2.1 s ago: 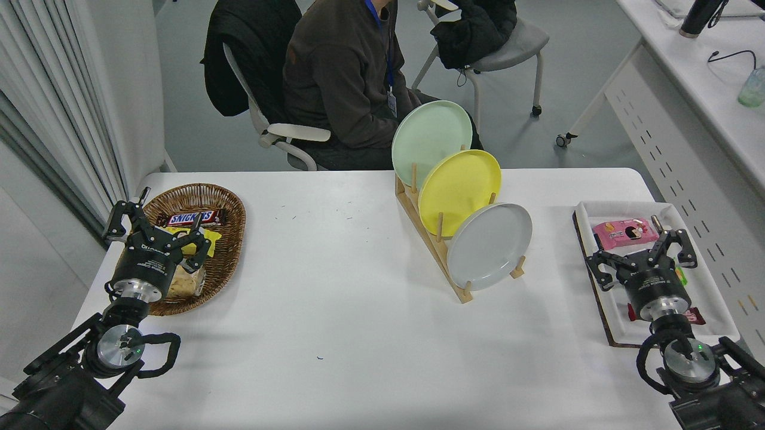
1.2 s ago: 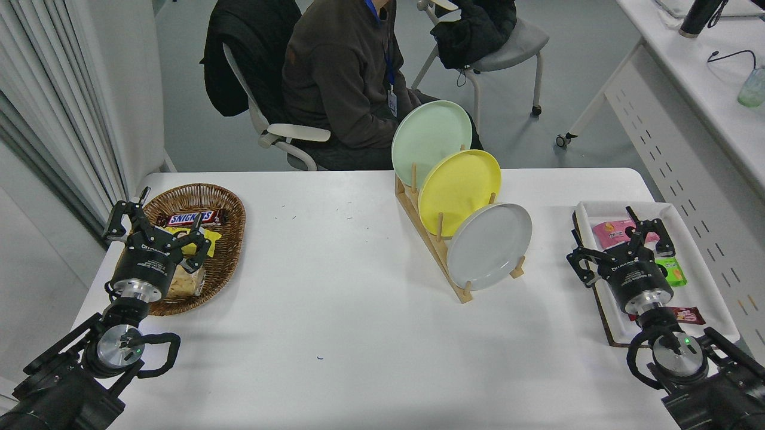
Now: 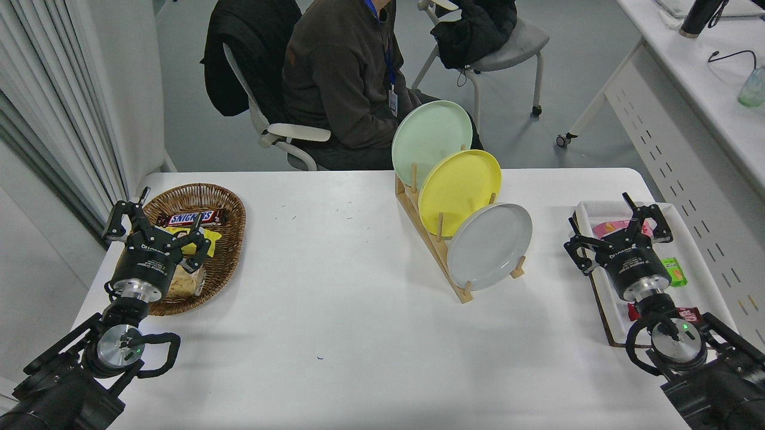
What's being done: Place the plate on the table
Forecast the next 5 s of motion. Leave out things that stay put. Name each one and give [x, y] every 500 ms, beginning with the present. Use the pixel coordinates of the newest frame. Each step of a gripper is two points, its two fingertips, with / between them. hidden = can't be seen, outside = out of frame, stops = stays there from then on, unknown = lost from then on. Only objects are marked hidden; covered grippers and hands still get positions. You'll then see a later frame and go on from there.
robot's right gripper: [627, 198]/[578, 219] [642, 200]/[592, 223] [661, 175]/[612, 203] [667, 157]/[622, 190] [662, 139]/[627, 180] [657, 118]/[632, 165] [645, 118]/[636, 165] [609, 168]/[617, 216] [592, 168]/[601, 217] [573, 168]/[581, 217] [565, 191]/[574, 241]

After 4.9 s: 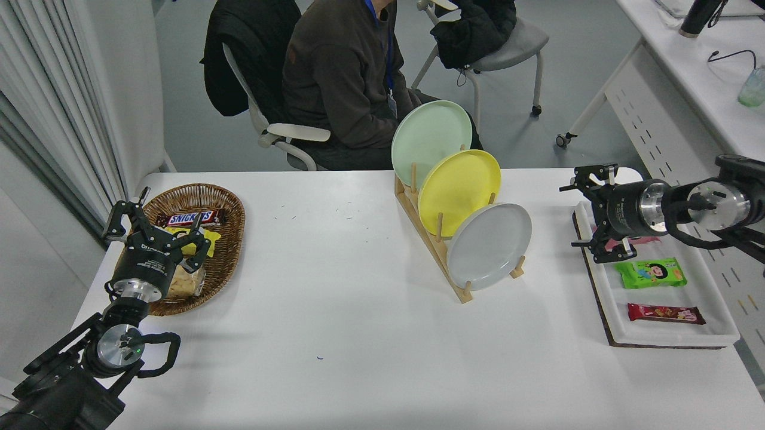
robot's right gripper: [567, 184]/[575, 234] [543, 189]/[551, 239] [524, 173]/[530, 224] [510, 170]/[513, 220] [503, 174]/[502, 223] [497, 179]/[496, 212] [490, 188]/[492, 217] [490, 187]/[492, 213] [492, 185]/[496, 211] [495, 182]/[499, 208] [496, 190]/[498, 210]

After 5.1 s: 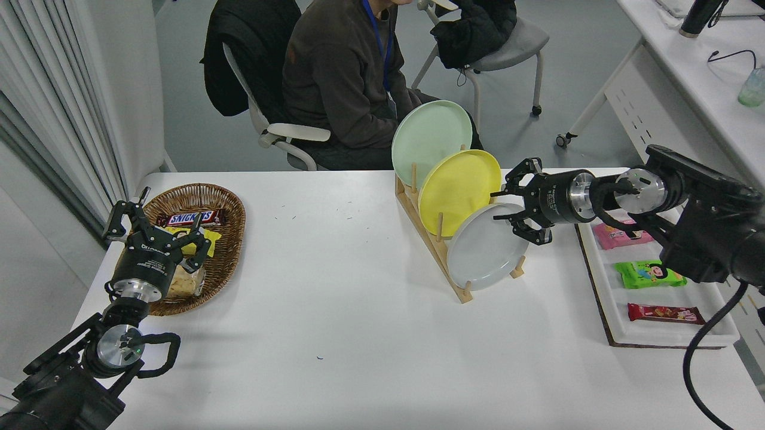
grey plate: [489, 247] [489, 247] [489, 247] [489, 247] [489, 246] [489, 248] [488, 249] [490, 245] [494, 227] [492, 199] [482, 174]
robot's right gripper: [496, 191]/[498, 211] [496, 192]/[497, 211] [501, 193]/[500, 211] [498, 193]/[497, 206] [498, 194]/[497, 201] [497, 200]/[497, 205] [498, 202]/[498, 203] [499, 196]/[499, 196] [502, 176]/[502, 176] [499, 145]/[499, 145] [494, 115]/[494, 115]

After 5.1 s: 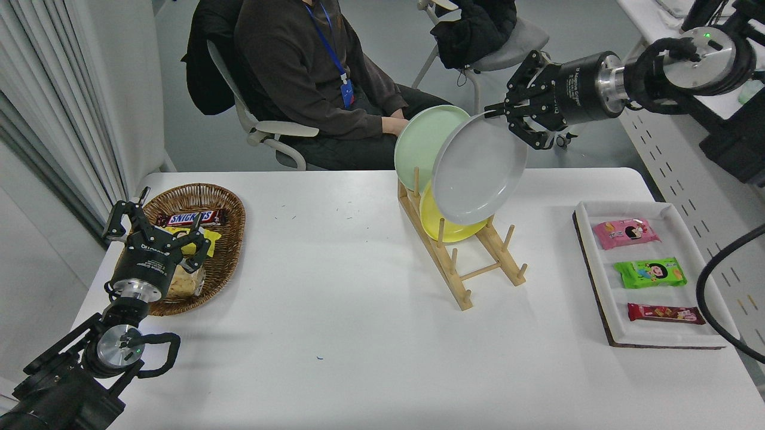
grey plate: [479, 168] [455, 161] [414, 189] [367, 234] [333, 283] [337, 314] [362, 333] [380, 336] [385, 341] [389, 356] [391, 357]
robot's right gripper: [490, 109]/[490, 109] [466, 97]/[466, 97] [424, 120]/[424, 120] [378, 168]/[378, 168] [346, 219]/[346, 219] [362, 256]/[362, 256] [390, 292]/[390, 292] [418, 292]/[418, 292] [421, 303]/[421, 303] [424, 319]/[424, 319] [426, 321]/[426, 321]

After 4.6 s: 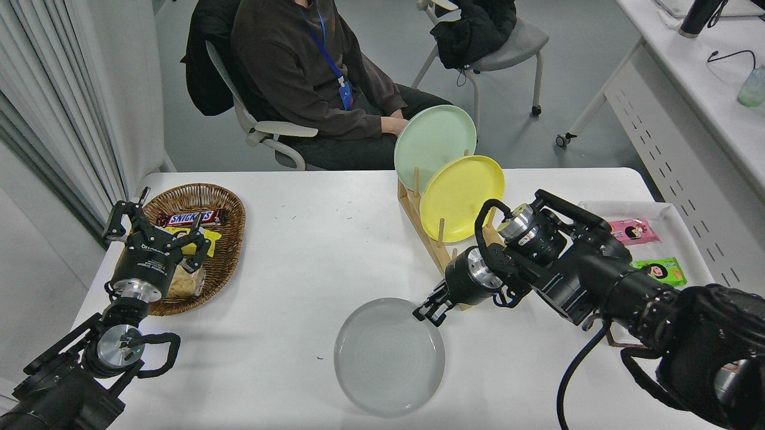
robot's right gripper: [425, 320]/[425, 320] [426, 320]/[426, 320] [424, 316]/[424, 316] [423, 307]/[421, 310] [432, 290]/[415, 314] [418, 268]/[398, 304] [394, 235]/[380, 278] [381, 179]/[375, 229] [388, 103]/[377, 158] [477, 22]/[446, 78] [578, 63]/[538, 109]

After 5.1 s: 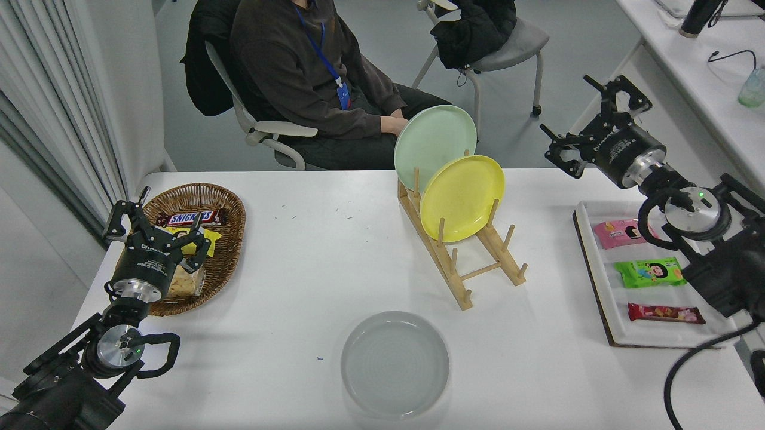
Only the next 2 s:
robot's right gripper: [592, 79]/[550, 122] [655, 123]/[603, 152] [646, 163]/[599, 194] [654, 184]/[605, 210] [646, 187]/[596, 210]

